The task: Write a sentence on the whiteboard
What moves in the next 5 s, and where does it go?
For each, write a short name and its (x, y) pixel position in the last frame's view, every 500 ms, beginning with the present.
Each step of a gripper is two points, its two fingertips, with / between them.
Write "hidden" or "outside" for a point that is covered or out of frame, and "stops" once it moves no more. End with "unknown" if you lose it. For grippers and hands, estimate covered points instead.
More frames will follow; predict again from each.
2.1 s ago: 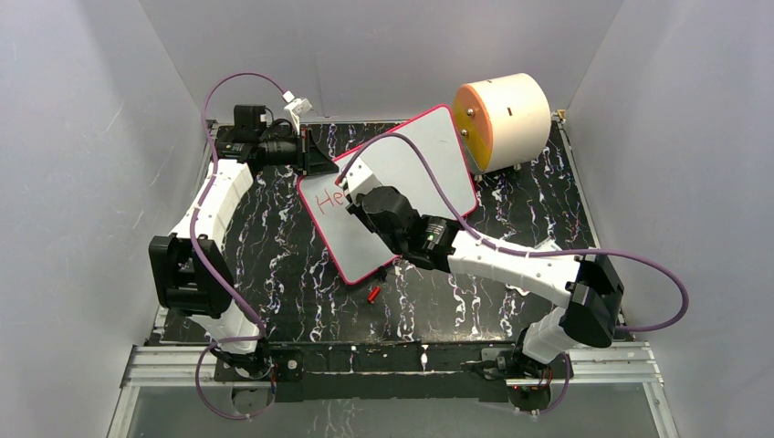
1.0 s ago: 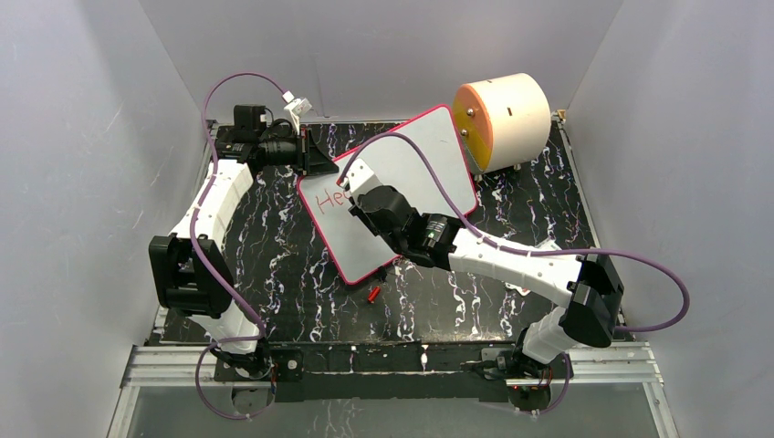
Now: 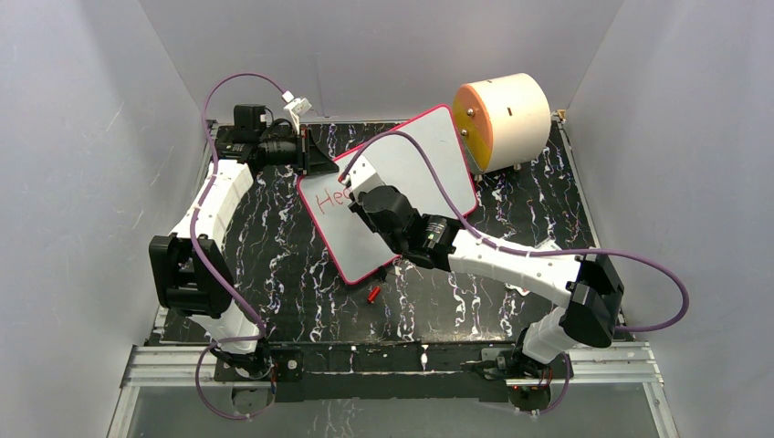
red whiteboard marker: (352, 197) (352, 195) (357, 191) (364, 189) (364, 189) stops

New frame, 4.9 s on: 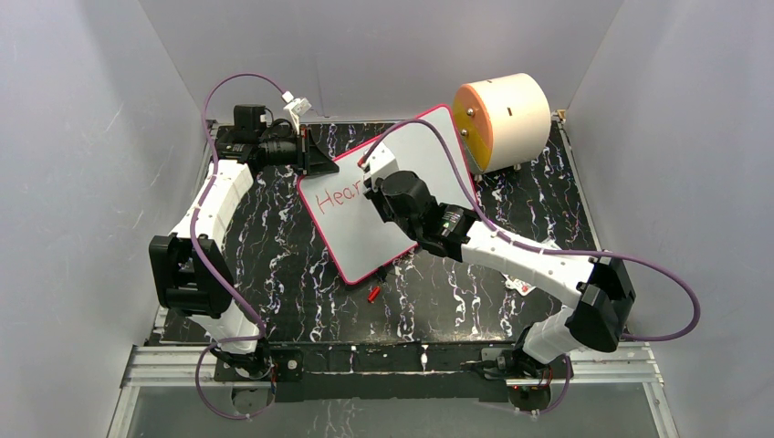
red whiteboard marker: (368, 184) (369, 188) (370, 189) (371, 190) (373, 186) (384, 178) (385, 173) (387, 168) (388, 163) (387, 165) (388, 170)
robot's right gripper: (377, 192)/(380, 190) (380, 199)/(383, 196) (383, 202)/(386, 200) (384, 201)/(387, 199) (384, 197)/(387, 195) (396, 187)/(399, 185) (403, 183)/(407, 181) (401, 181)/(404, 179) (396, 174)/(400, 172) (397, 177)/(400, 175) (399, 186)/(402, 184)

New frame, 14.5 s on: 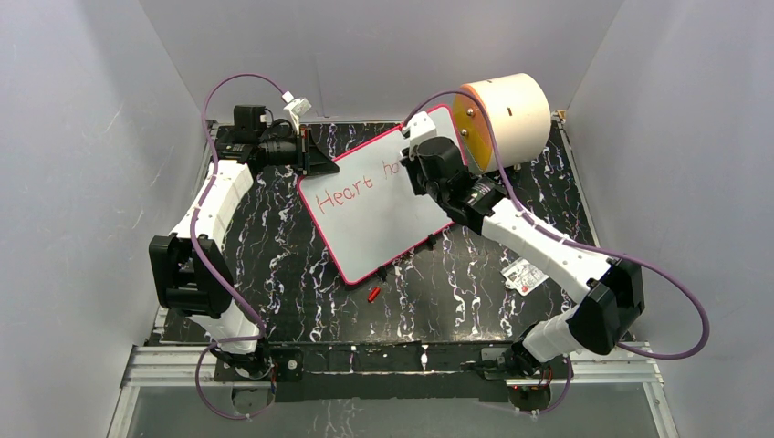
robot's right gripper: (412, 170)/(415, 168) (408, 168)/(412, 166) (410, 174)/(414, 172) (411, 181)/(414, 179) (414, 186)/(417, 185) (416, 186)/(419, 185) (422, 180)/(425, 178) (420, 176)/(423, 175) stops

